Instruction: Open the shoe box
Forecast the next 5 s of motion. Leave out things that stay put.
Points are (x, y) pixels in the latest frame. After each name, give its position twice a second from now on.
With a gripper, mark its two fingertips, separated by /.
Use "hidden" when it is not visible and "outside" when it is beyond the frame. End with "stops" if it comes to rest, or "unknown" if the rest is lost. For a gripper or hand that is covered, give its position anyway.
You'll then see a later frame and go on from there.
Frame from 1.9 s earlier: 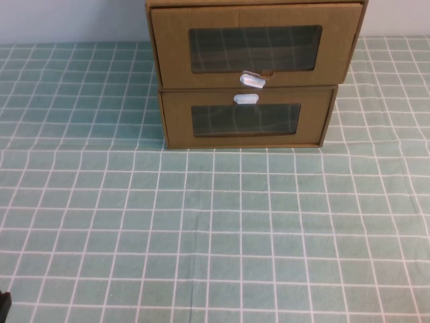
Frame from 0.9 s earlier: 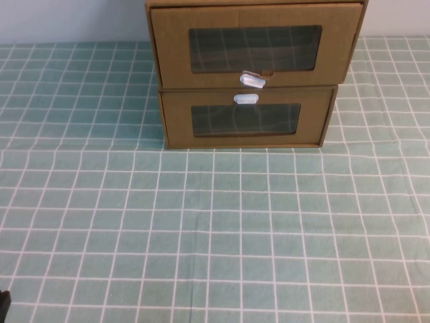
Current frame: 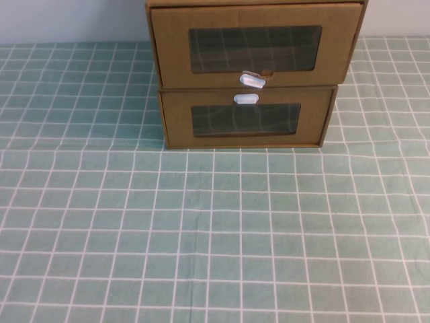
left gripper: outside outside outside outside outside outside outside (245, 5)/(247, 1) (242, 16)/(246, 9) (240, 27)/(244, 18) outside
right gripper: outside outside outside outside outside (386, 131)/(389, 124) (302, 172)/(304, 164) (349, 92)/(352, 84) (307, 98)/(312, 86) (264, 104)/(271, 87) (246, 109)/(253, 94)

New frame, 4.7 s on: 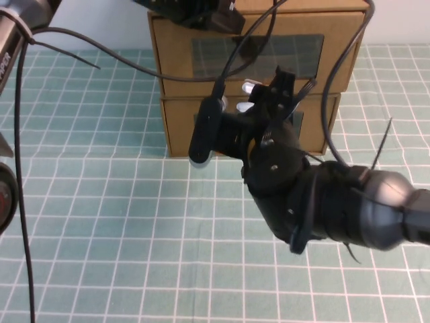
brown cardboard shoe box drawer: (257, 54) (257, 54) (258, 54) (260, 56) (261, 57) (261, 57) (260, 56) (260, 55) (265, 66) (267, 98) (274, 113)
left gripper: (239, 31)/(243, 21) outside outside (212, 7)/(219, 3) (212, 7)/(219, 3) (212, 8)/(219, 3) (212, 8)/(219, 3) (211, 8)/(218, 3) (209, 5)/(216, 1) stops
right gripper: (247, 106)/(255, 88) (245, 110)/(251, 96) (244, 111)/(251, 96) (252, 109)/(261, 90) (252, 96)/(263, 72) (255, 96)/(267, 69) (255, 95)/(265, 75) (252, 89)/(258, 76) (254, 115)/(260, 103) (254, 180)/(260, 167) (262, 205)/(269, 193)

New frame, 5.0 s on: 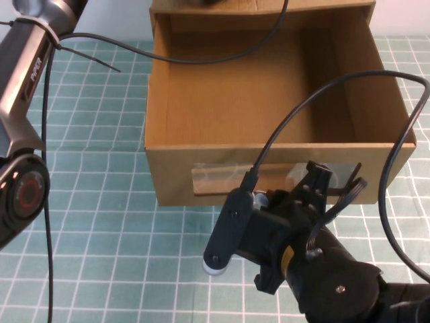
right gripper: (262, 205)/(269, 193) (242, 225)/(259, 195) (402, 69)/(406, 50) outside outside outside outside outside outside outside outside

